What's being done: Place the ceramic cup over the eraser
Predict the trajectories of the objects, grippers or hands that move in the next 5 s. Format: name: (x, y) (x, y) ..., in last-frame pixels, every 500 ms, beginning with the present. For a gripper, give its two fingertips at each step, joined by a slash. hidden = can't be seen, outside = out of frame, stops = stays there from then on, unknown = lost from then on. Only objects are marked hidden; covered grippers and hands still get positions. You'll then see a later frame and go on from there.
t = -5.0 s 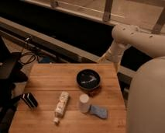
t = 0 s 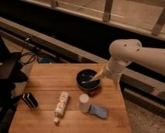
robot's right gripper: (96, 82)/(116, 89) (94, 83)/(114, 90) (91, 85)/(112, 91) (89, 88)/(110, 93) (86, 89)/(107, 93) (74, 95)/(94, 99) (74, 96)/(94, 100) (74, 98)/(93, 102) (75, 98)/(94, 101) (76, 97)/(95, 100) (75, 101)/(92, 104)

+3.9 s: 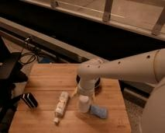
white ceramic cup: (84, 104) (84, 104) (84, 104) (80, 102) (74, 101) (69, 99) (63, 98) (58, 96) (52, 94) (47, 93) (41, 91)
robot's right gripper: (74, 98)/(94, 101) (76, 97)/(95, 100) (75, 100)/(93, 104) (79, 101)/(89, 103) (83, 101)/(85, 102) (82, 98)/(84, 98) (78, 94)/(79, 94) (70, 89)/(72, 89) (65, 85)/(67, 85) (57, 83)/(59, 83) (48, 84)/(50, 83)

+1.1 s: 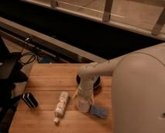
white ceramic cup: (84, 104) (79, 102) (73, 101) (68, 99) (62, 97) (57, 96) (51, 94) (46, 93) (40, 91) (34, 89) (29, 88)
robot's right gripper: (75, 101)/(92, 104) (80, 102)/(88, 103) (83, 101)/(84, 101) (82, 98)/(83, 98) (77, 93)/(79, 93) (68, 88)/(70, 88) (63, 84)/(65, 84) (56, 83)/(58, 83) (46, 84)/(48, 83) (33, 86)/(35, 85) (30, 86)/(32, 85)

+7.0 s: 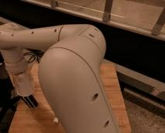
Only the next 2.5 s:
white ceramic cup: (24, 85) (26, 88) (26, 90) (26, 93) (25, 94) (30, 98)
robot's right gripper: (25, 84)/(27, 83) (26, 87)/(28, 86) (26, 88)/(28, 88) (22, 93)/(32, 89) (18, 95)/(34, 89) (15, 96)/(36, 88)

